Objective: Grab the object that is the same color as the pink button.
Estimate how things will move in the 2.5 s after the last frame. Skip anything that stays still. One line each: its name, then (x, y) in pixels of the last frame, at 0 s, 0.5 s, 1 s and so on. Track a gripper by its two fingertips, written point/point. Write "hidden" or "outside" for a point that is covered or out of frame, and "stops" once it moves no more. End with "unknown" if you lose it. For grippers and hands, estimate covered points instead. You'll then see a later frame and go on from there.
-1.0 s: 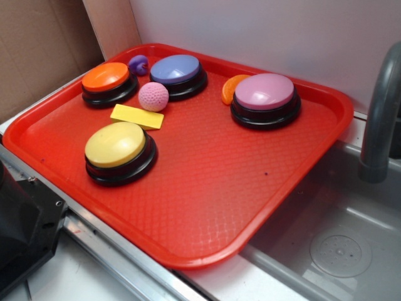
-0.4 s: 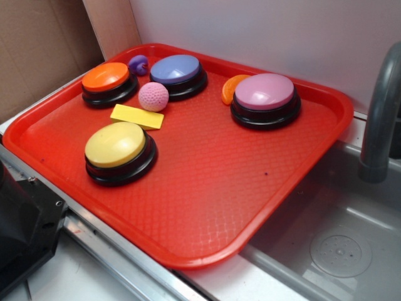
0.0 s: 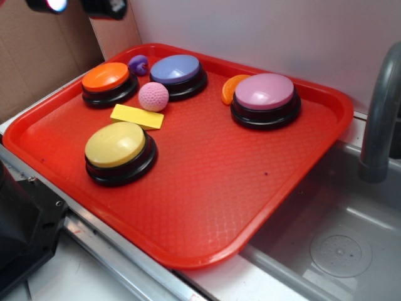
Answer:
pink dimpled ball: (154, 97) (154, 97) (154, 97) (154, 97) (152, 98) (136, 68)
robot's right gripper: (62, 13)/(109, 17) (107, 55)/(155, 56) (127, 86)/(172, 83) (135, 101)/(176, 97) (140, 102)/(168, 100) (130, 71)/(158, 73)

